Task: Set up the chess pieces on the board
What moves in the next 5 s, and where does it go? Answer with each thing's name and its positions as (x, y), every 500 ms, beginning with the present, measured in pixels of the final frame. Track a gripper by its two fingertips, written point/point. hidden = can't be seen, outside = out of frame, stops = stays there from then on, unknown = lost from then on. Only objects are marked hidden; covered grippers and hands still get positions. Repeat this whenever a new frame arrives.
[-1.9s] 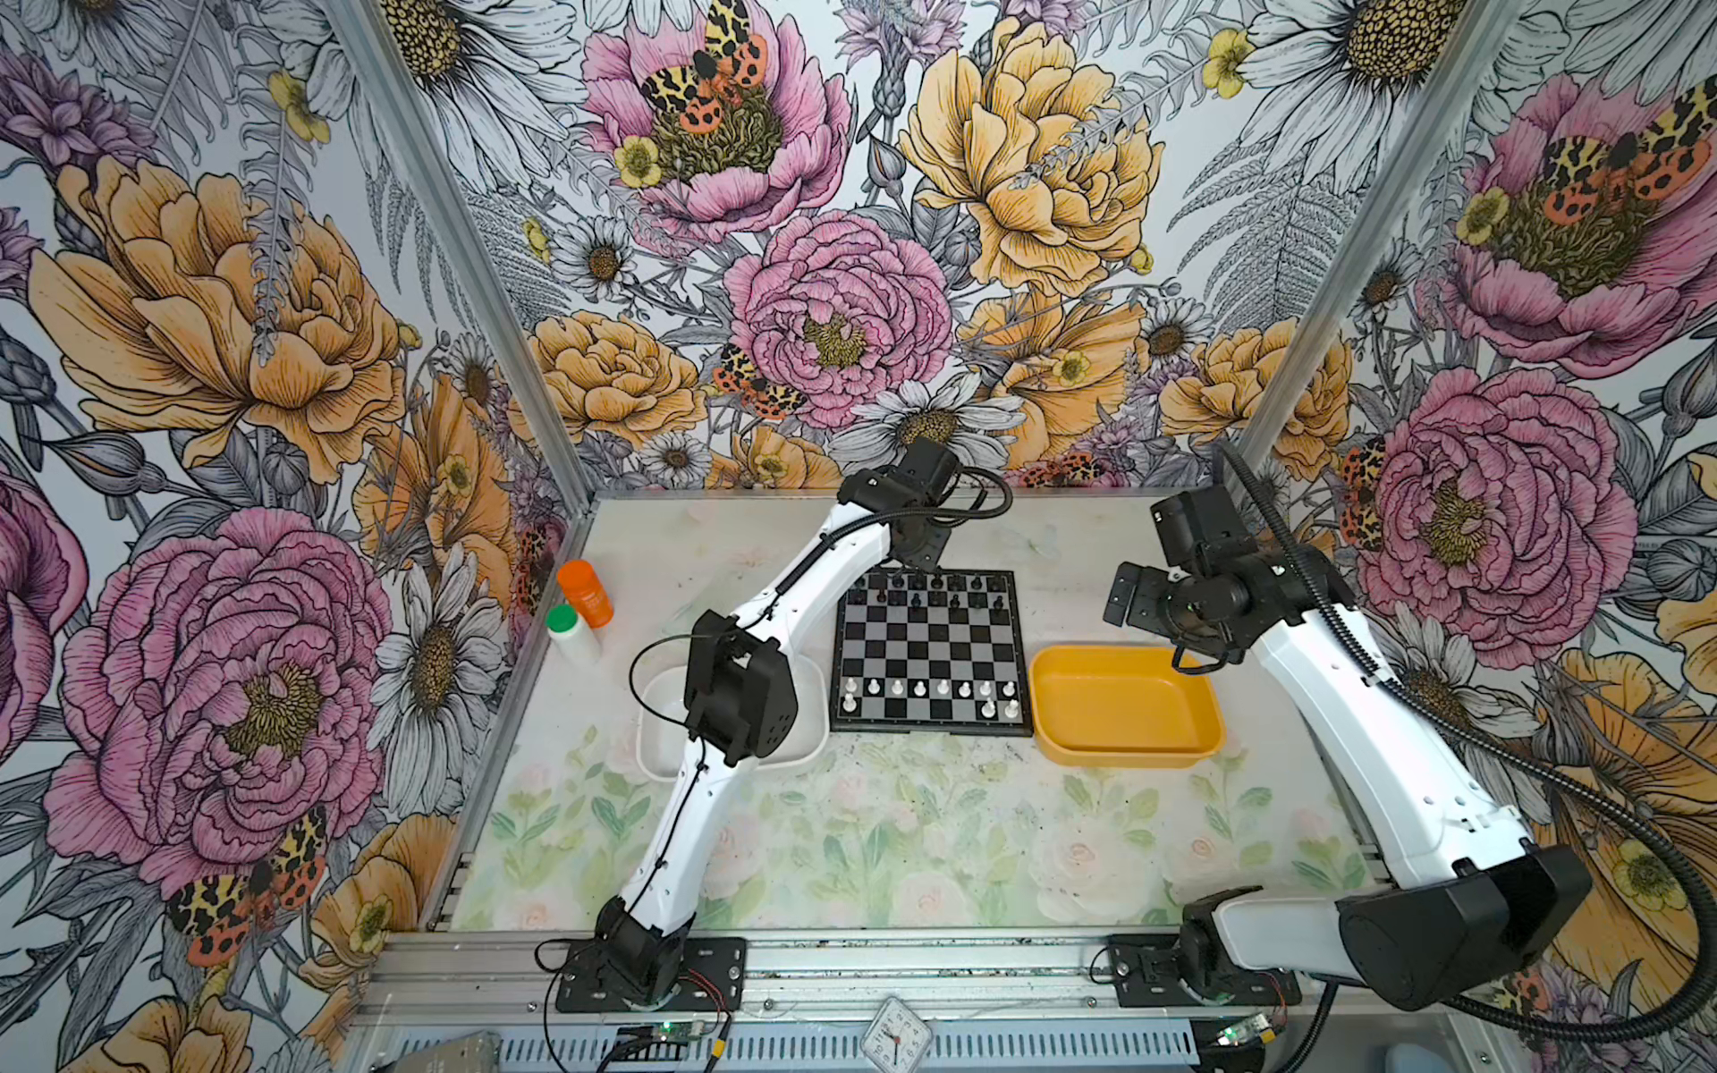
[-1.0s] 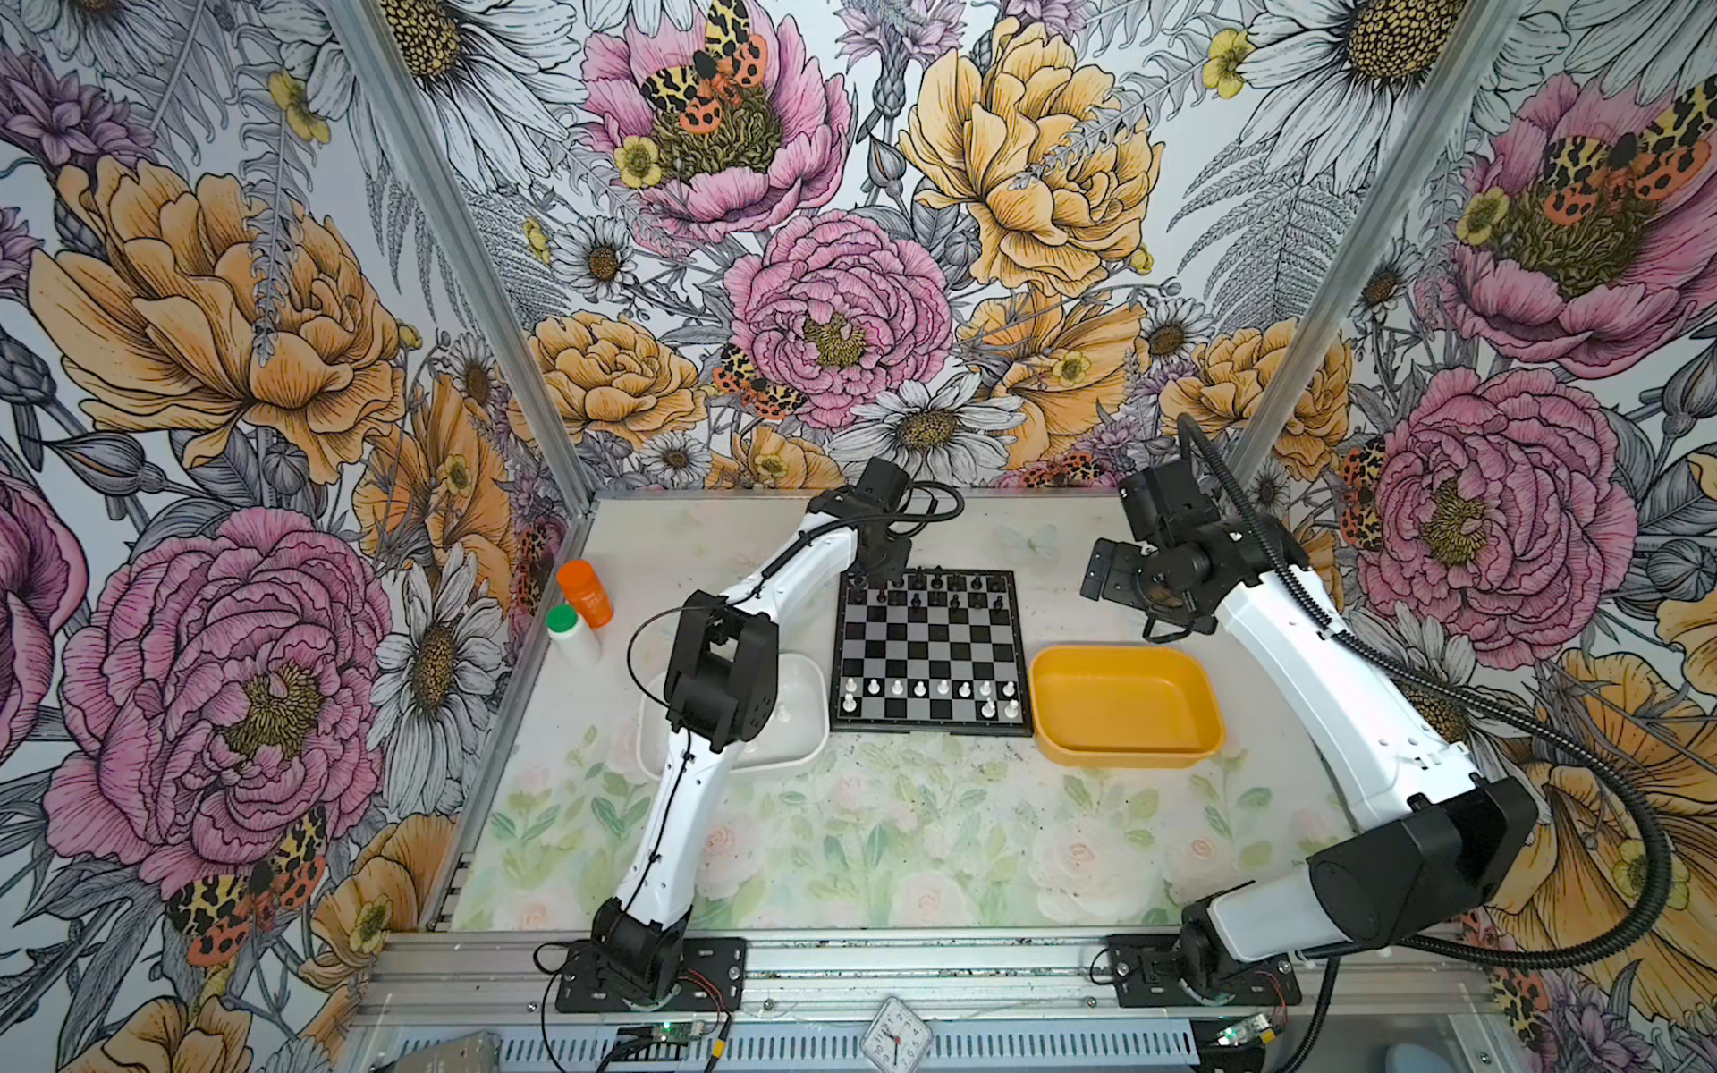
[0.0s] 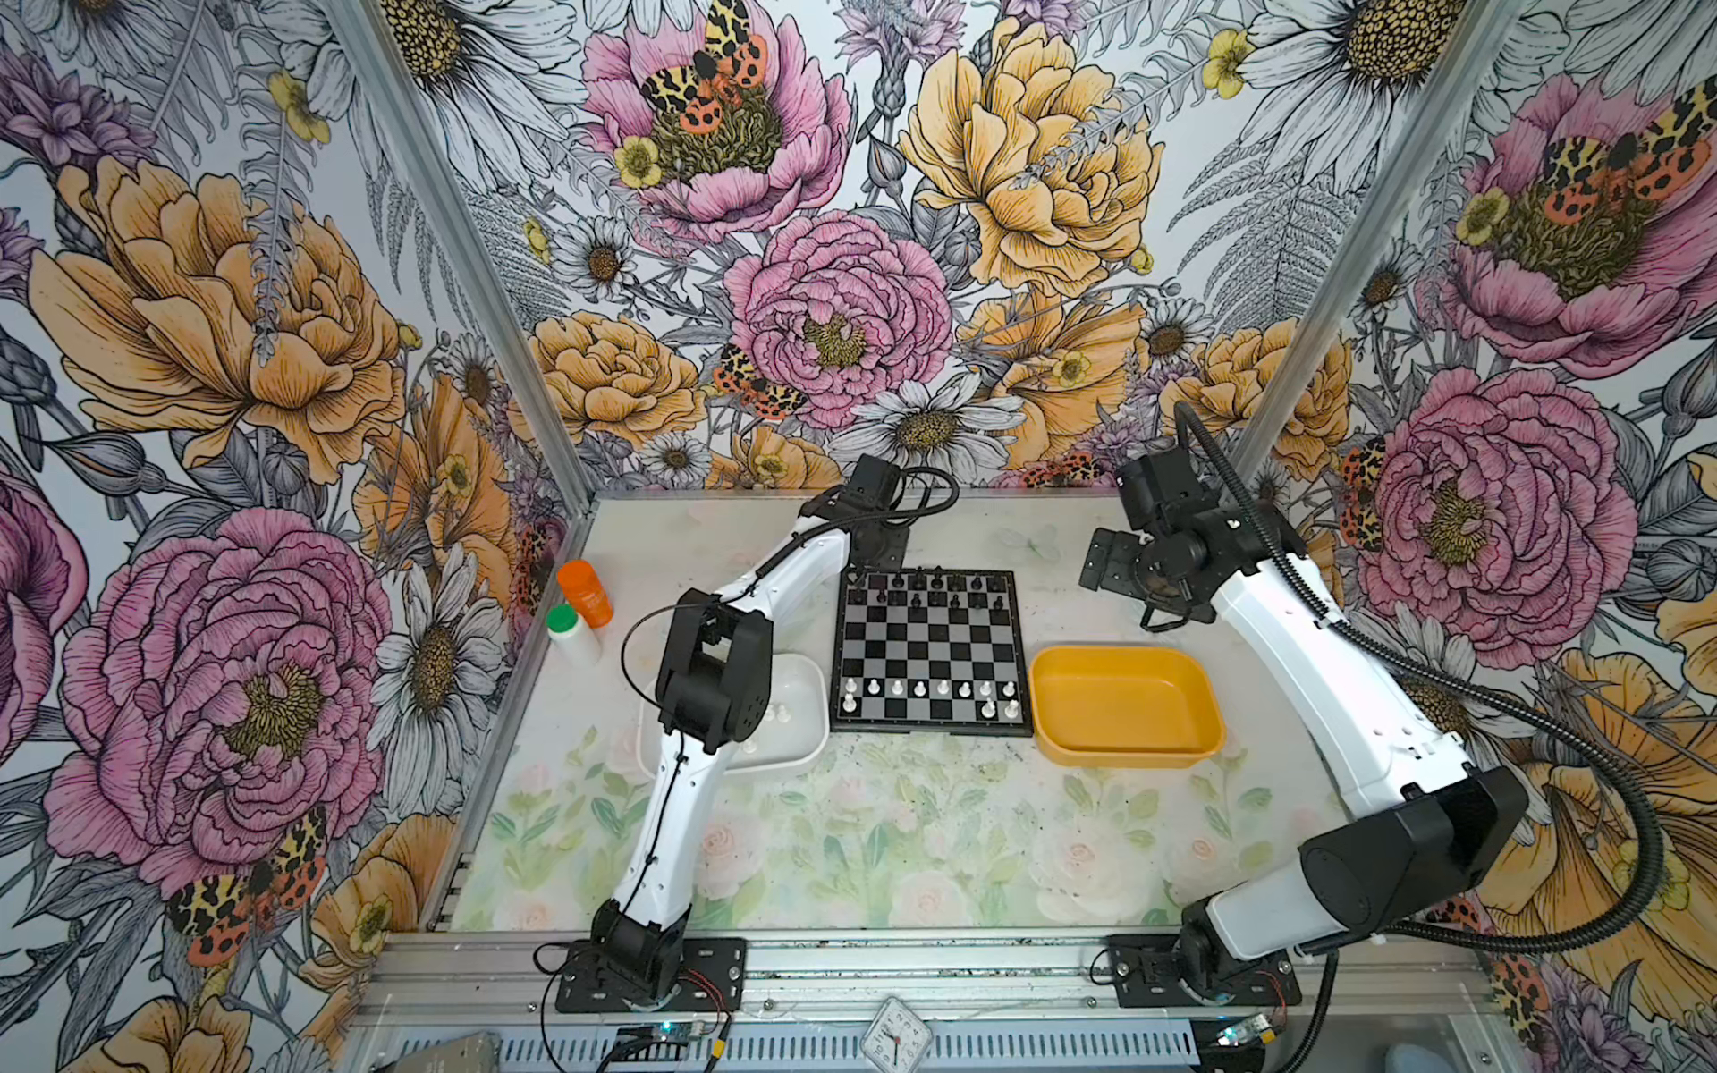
right gripper: (1078, 585)/(1092, 534) (1077, 585)/(1091, 534) (1076, 585)/(1089, 534) (1052, 582)/(1062, 531) (990, 585)/(1003, 536) stops

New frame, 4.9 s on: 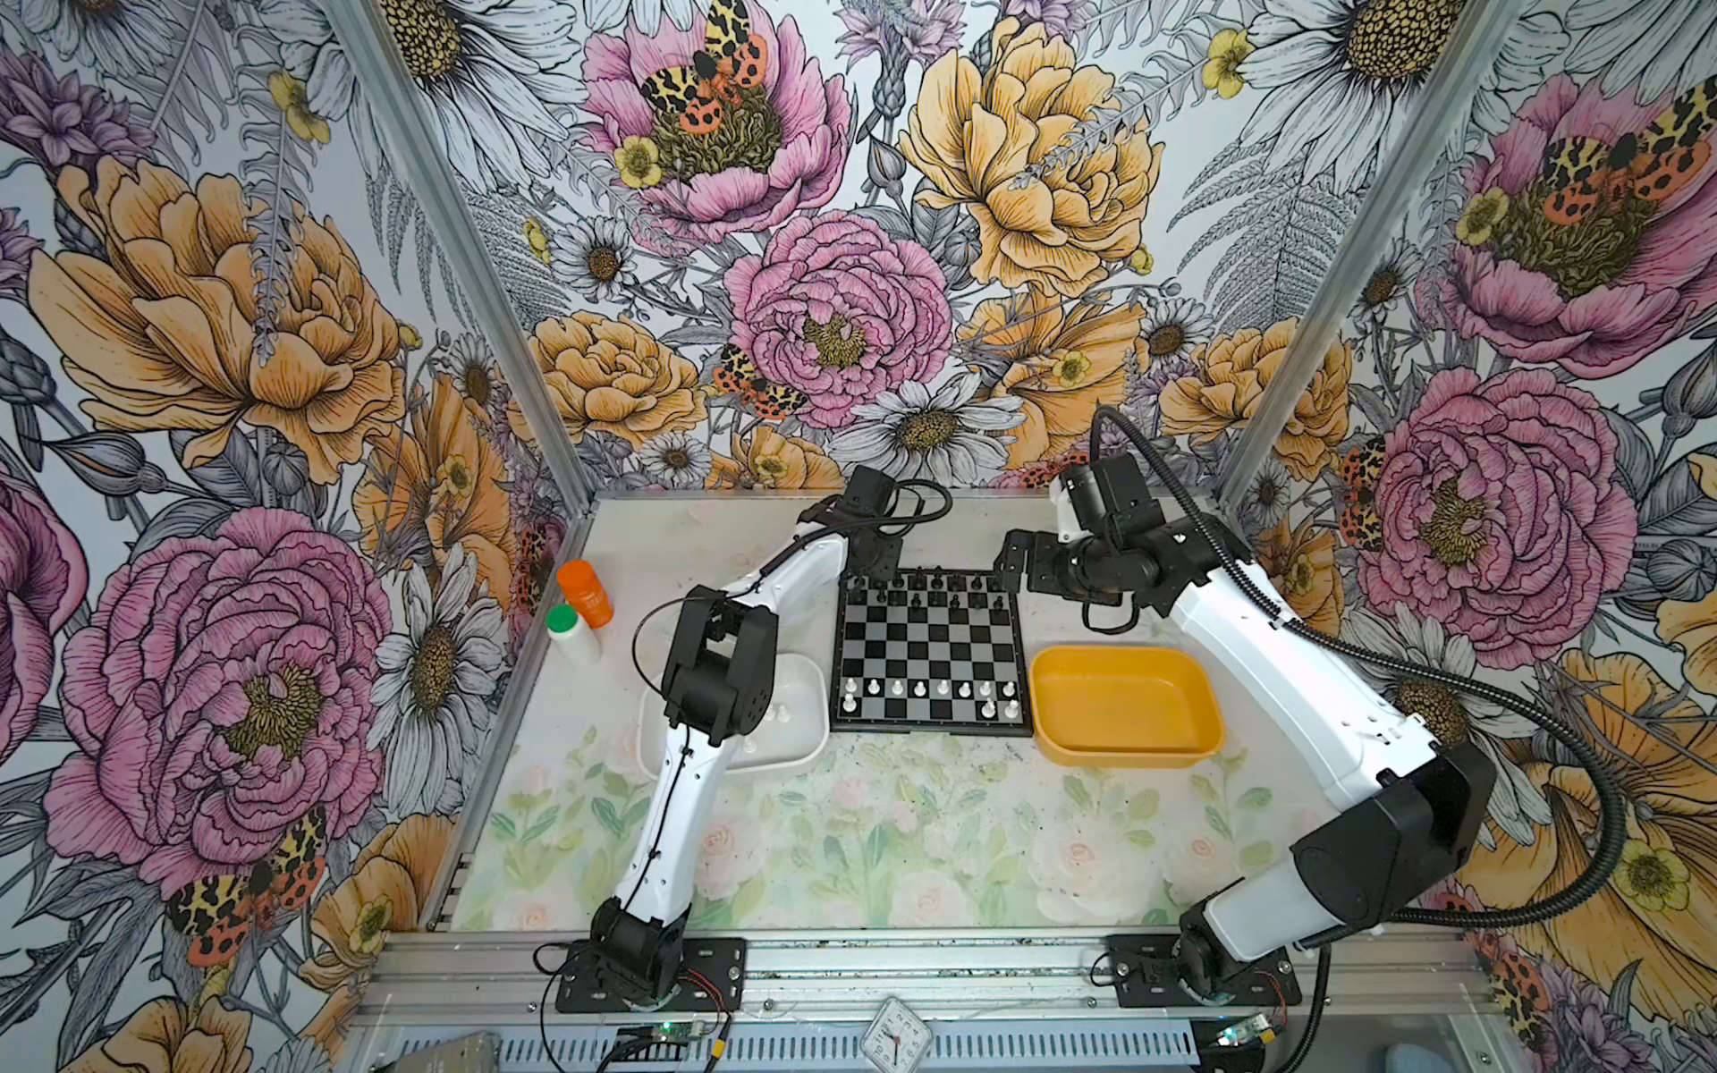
left gripper: (864, 582)/(880, 582) (797, 508)/(813, 508) (758, 635)/(774, 633) (723, 690)/(739, 685) (716, 705)/(732, 700) (714, 716)/(730, 708) (714, 716)/(730, 708) (717, 714)/(730, 708) (718, 712)/(729, 707) (708, 693)/(719, 688) (746, 648)/(757, 645)
right gripper: (990, 582)/(1006, 534) (981, 584)/(990, 534) (958, 634)/(955, 583) (922, 649)/(915, 600) (893, 625)/(885, 577) (907, 606)/(899, 561) (907, 607)/(899, 561) (910, 608)/(902, 562) (914, 609)/(906, 563) (919, 611)/(911, 565) (942, 631)/(936, 582)

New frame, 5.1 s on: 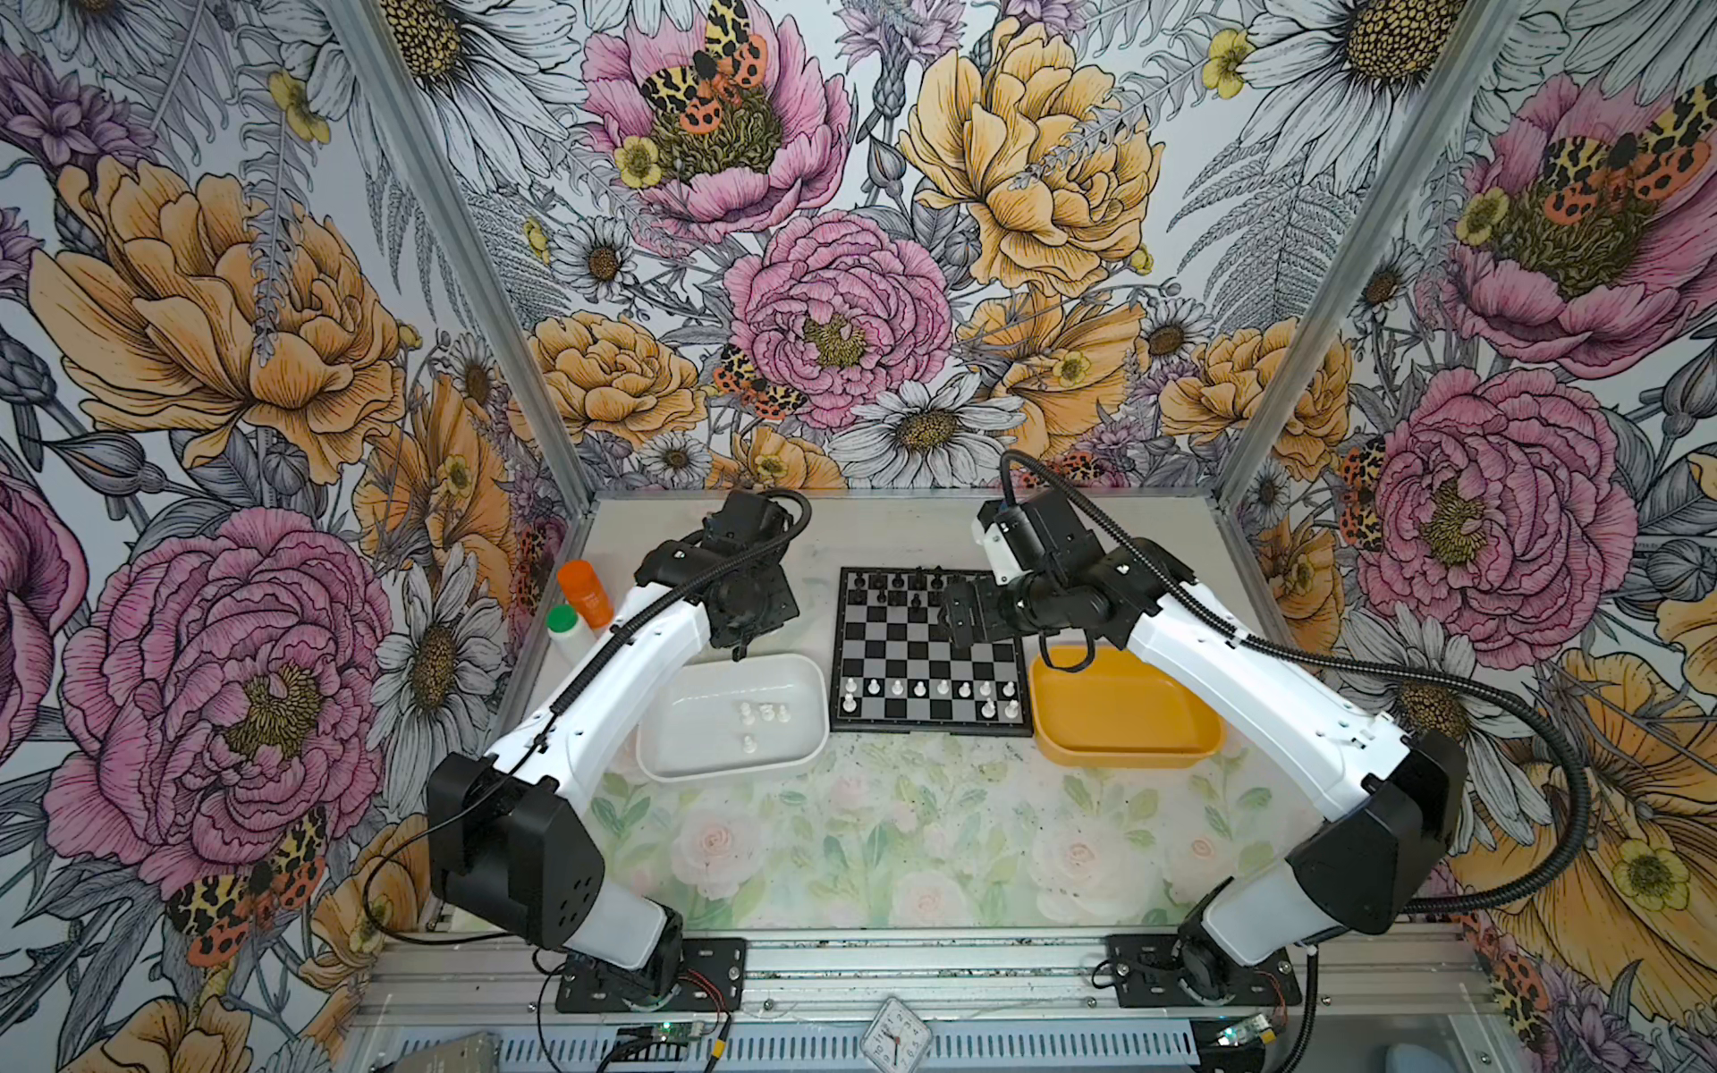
left gripper: (762, 636)/(773, 633) (875, 660)/(885, 660) (908, 686)/(919, 686) (917, 703)/(928, 703) (915, 708)/(926, 708) (913, 710)/(928, 710) (911, 701)/(927, 701) (876, 687)/(892, 685) (772, 683)/(788, 677) (732, 692)/(748, 684) (734, 697)/(750, 689)
right gripper: (950, 638)/(944, 587) (1011, 687)/(1006, 630) (1037, 708)/(1035, 649) (1043, 713)/(1041, 654) (1049, 719)/(1046, 657) (1051, 721)/(1048, 659) (1052, 719)/(1049, 659) (1044, 707)/(1041, 649) (999, 666)/(993, 611) (916, 614)/(908, 566) (897, 599)/(889, 552)

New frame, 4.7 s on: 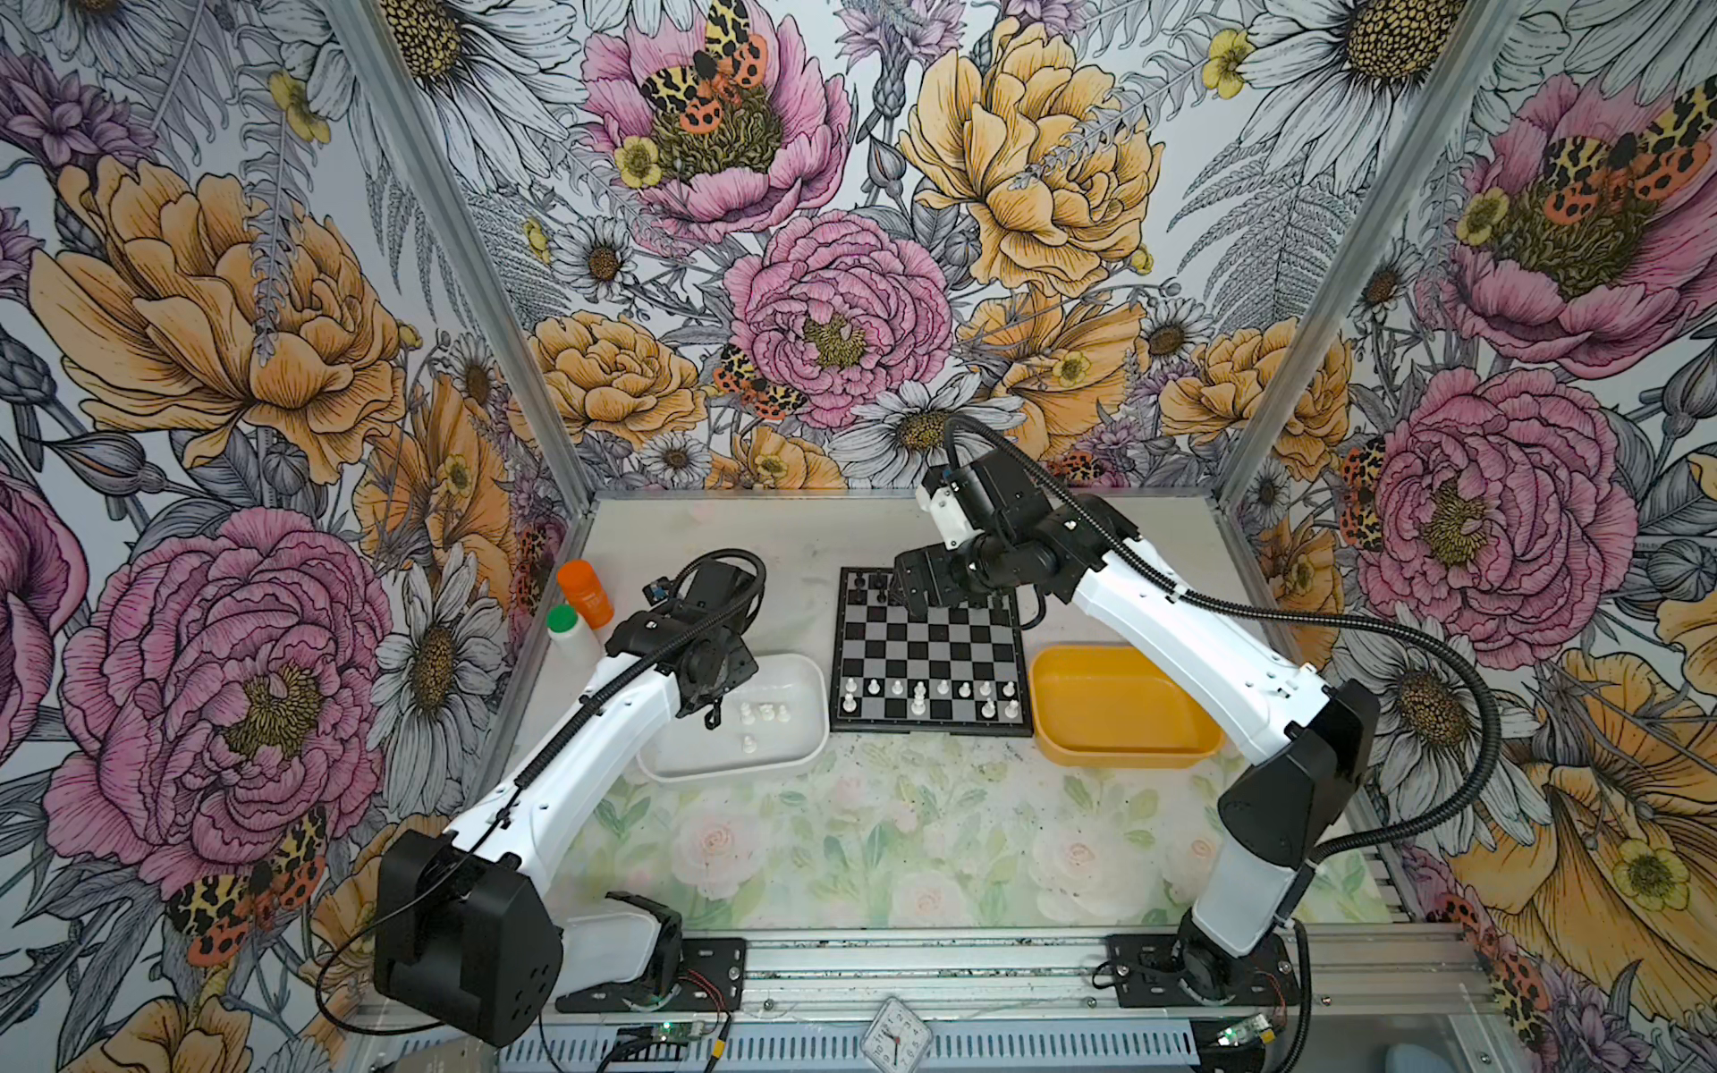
left gripper: (722, 689)/(738, 681) (740, 701)/(756, 693) (750, 712)/(766, 704) (746, 722)/(761, 714) (743, 721)/(758, 714) (742, 718)/(753, 713) (741, 714)/(752, 709) (756, 699)/(767, 694) (822, 681)/(833, 678) (888, 663)/(899, 663) (940, 698)/(950, 698)
right gripper: (901, 604)/(893, 555) (895, 597)/(887, 550) (892, 599)/(884, 553) (896, 612)/(888, 566) (899, 612)/(891, 566) (899, 612)/(891, 566) (899, 611)/(891, 566) (910, 615)/(903, 568) (969, 646)/(964, 594) (1027, 676)/(1025, 620) (1067, 721)/(1063, 659)

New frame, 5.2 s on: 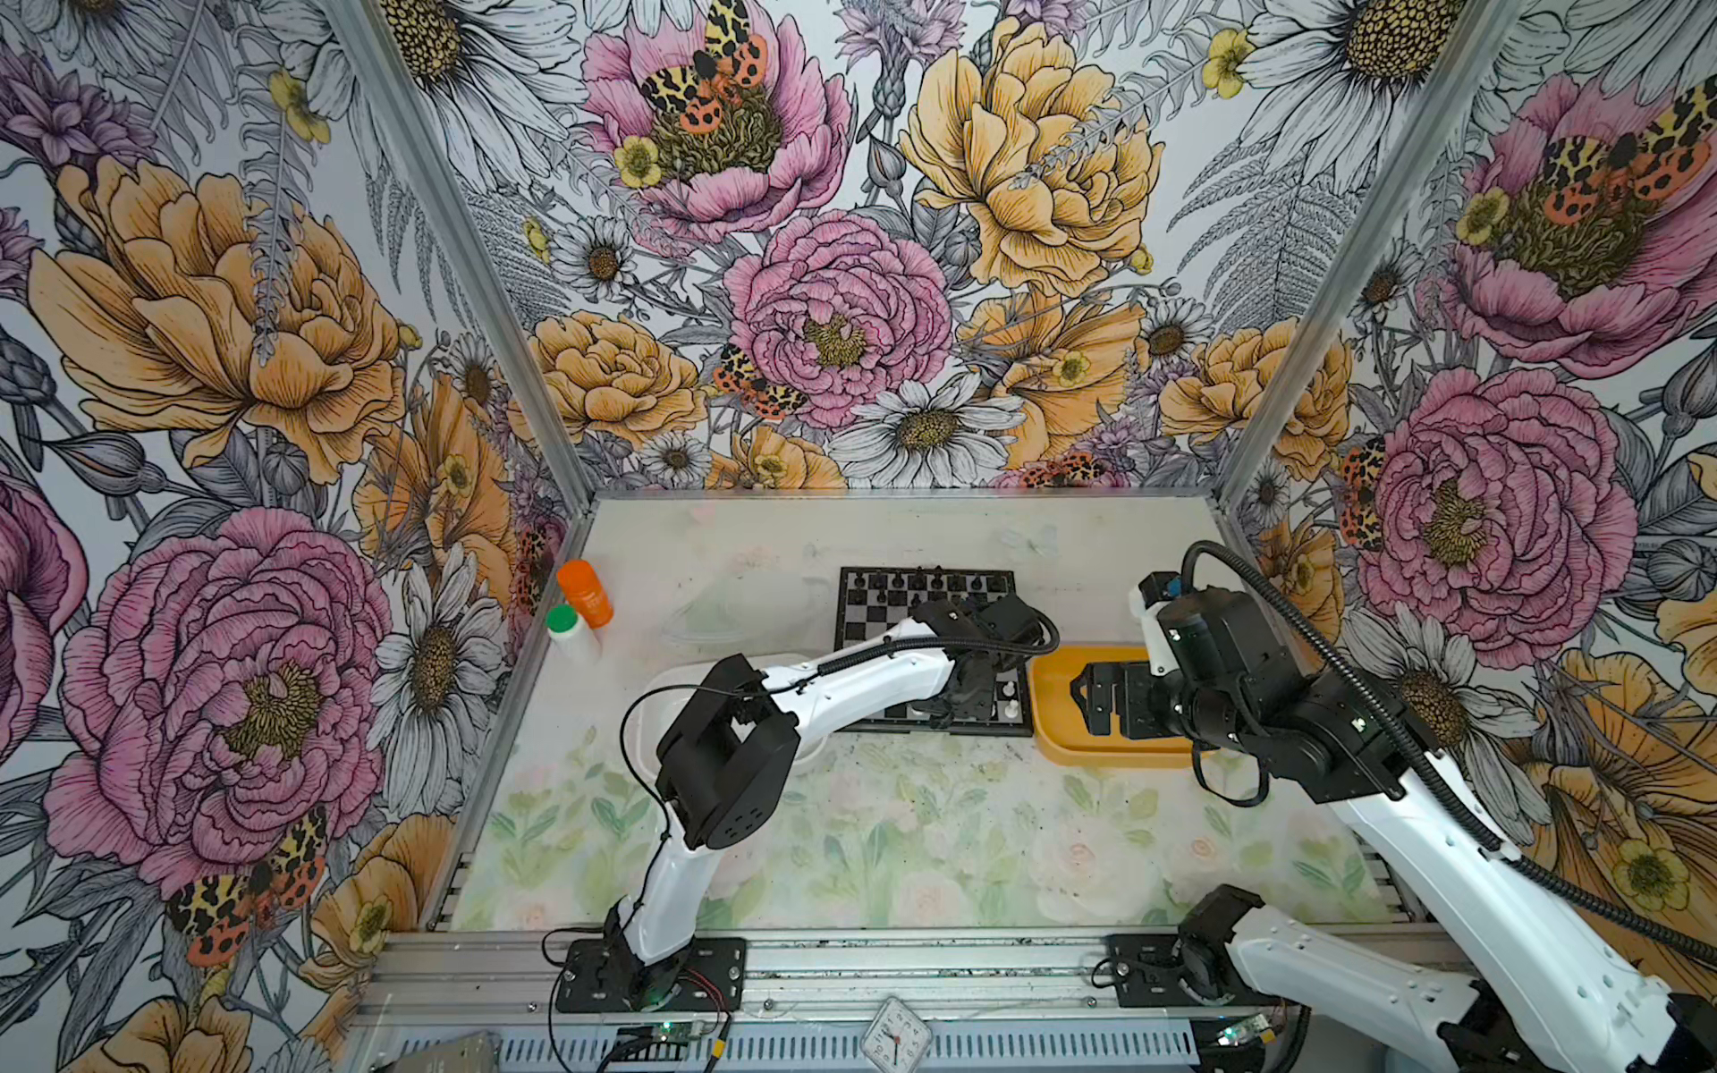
left gripper: (952, 711)/(963, 711) (944, 714)/(955, 714) (917, 681)/(929, 680) (889, 649)/(903, 646) (861, 617)/(877, 612) (775, 715)/(791, 707) (741, 759)/(757, 751) stops
right gripper: (1081, 732)/(1076, 671) (1089, 740)/(1084, 676) (1080, 728)/(1075, 665) (1071, 715)/(1066, 655) (1062, 703)/(1057, 644) (1001, 653)/(996, 600) (966, 625)/(960, 577) stops

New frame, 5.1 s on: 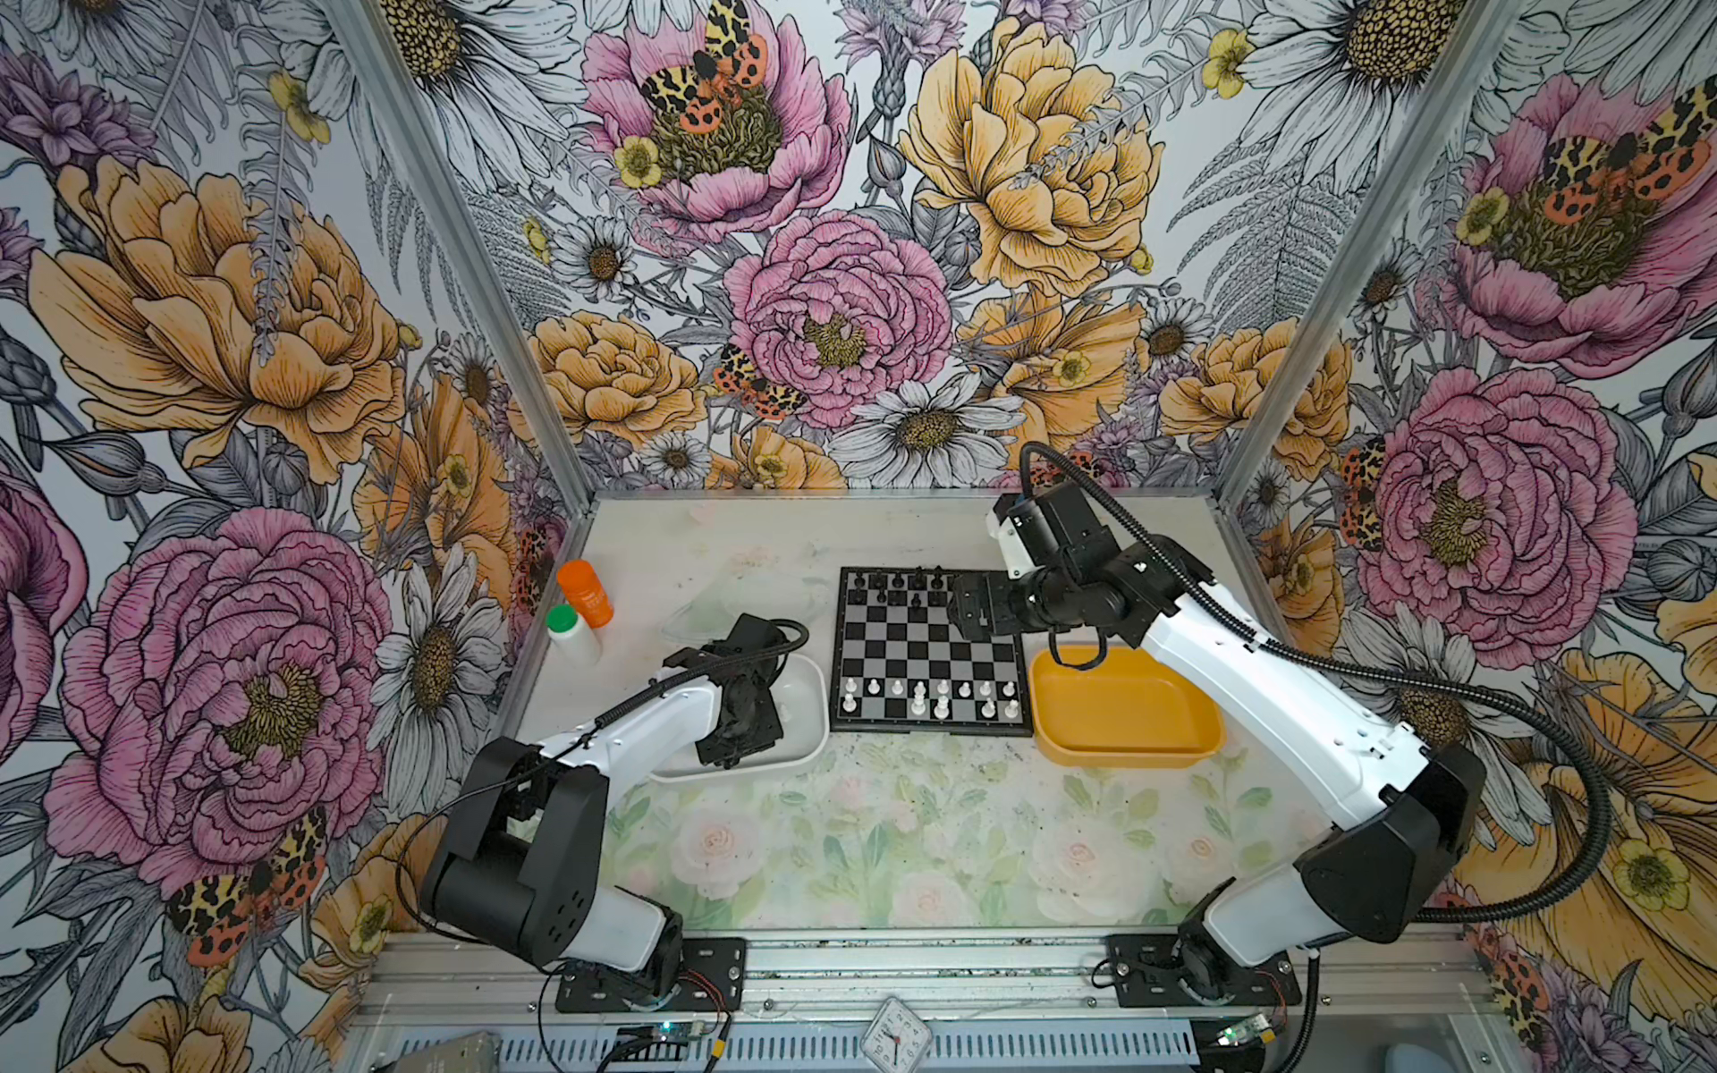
left gripper: (741, 754)/(757, 746) (742, 750)/(755, 743) (743, 746)/(754, 741) (743, 706)/(754, 700) (806, 675)/(816, 672) (865, 693)/(876, 693) (887, 705)/(897, 705) (891, 708)/(901, 708) (888, 706)/(904, 706) (874, 680)/(890, 680) (809, 663)/(825, 661)
right gripper: (960, 633)/(955, 582) (960, 633)/(955, 582) (960, 633)/(955, 582) (960, 633)/(955, 582) (988, 651)/(983, 597) (1015, 667)/(1012, 608) (1027, 670)/(1024, 611) (1033, 668)/(1030, 609) (1038, 673)/(1035, 614) (1035, 672)/(1032, 614) (1021, 659)/(1016, 602)

